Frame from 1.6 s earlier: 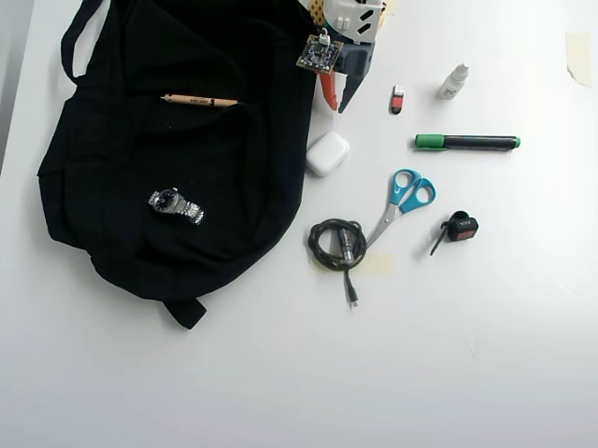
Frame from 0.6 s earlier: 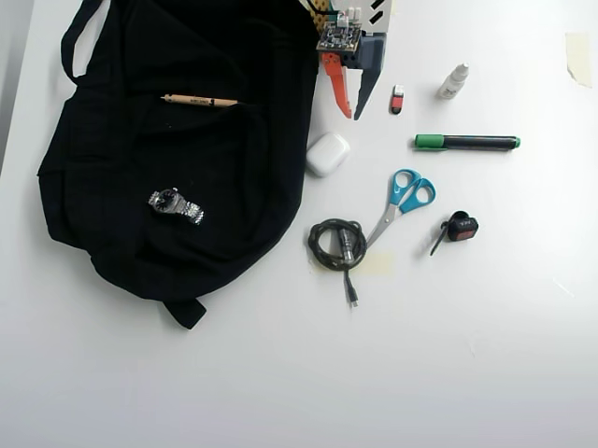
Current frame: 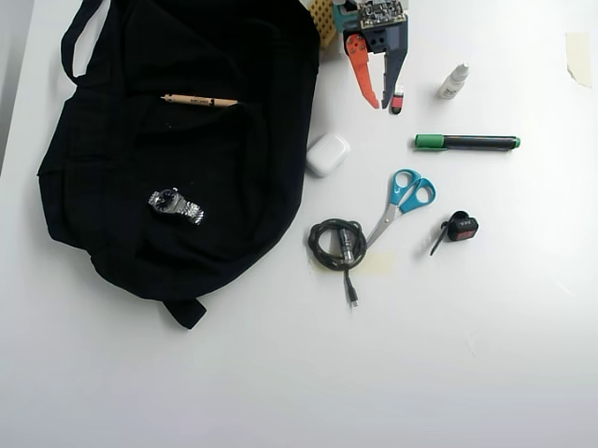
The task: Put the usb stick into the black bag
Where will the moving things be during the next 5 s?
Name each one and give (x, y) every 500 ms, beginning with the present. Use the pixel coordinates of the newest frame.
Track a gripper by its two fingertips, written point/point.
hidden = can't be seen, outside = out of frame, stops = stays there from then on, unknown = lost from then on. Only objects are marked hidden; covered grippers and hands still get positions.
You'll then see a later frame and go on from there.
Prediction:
gripper with orange and grey fingers: (377, 108)/(384, 108) (396, 102)/(403, 103) (414, 96)/(423, 97) (423, 93)/(436, 94) (419, 94)/(441, 94) (397, 105)/(421, 105) (390, 102)/(413, 103) (394, 96)/(406, 98) stops

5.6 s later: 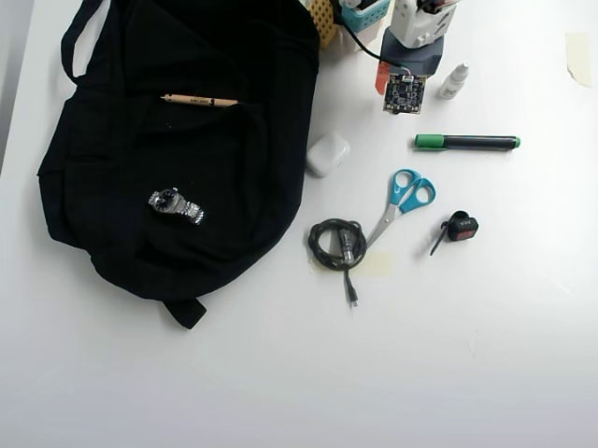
red and black USB stick: (397, 99) (397, 99) (397, 99) (397, 99) (397, 99) (397, 99) (397, 99) (397, 99) (394, 91) (388, 79) (346, 67)
gripper with orange and grey fingers: (381, 93)/(405, 98) (388, 99)/(411, 101) (390, 101)/(413, 103) (388, 102)/(411, 104) (386, 100)/(409, 103) (385, 100)/(407, 103) (388, 99)/(404, 102) (392, 98)/(403, 101) (388, 91)/(401, 93) (380, 78)/(396, 80) (339, 66)/(355, 69)

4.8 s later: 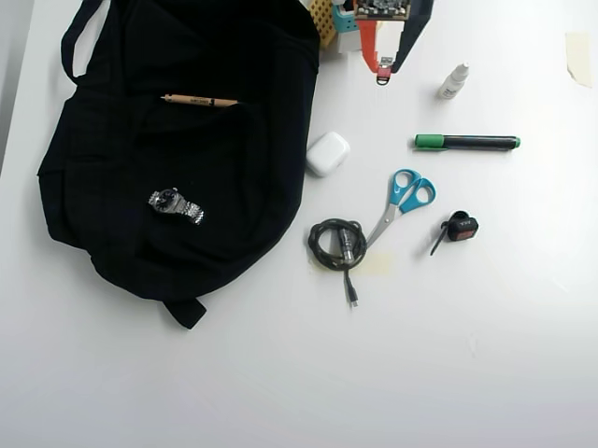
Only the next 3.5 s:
red and black USB stick: (384, 71) (289, 60) (196, 64) (155, 96) (176, 120) stops
gripper with orange and grey fingers: (376, 71)/(393, 72) (285, 60)/(298, 65) (195, 63)/(204, 71) (174, 88)/(180, 94) (272, 102)/(278, 105) (348, 102)/(355, 104) (346, 107)/(353, 109) (345, 110)/(351, 112)

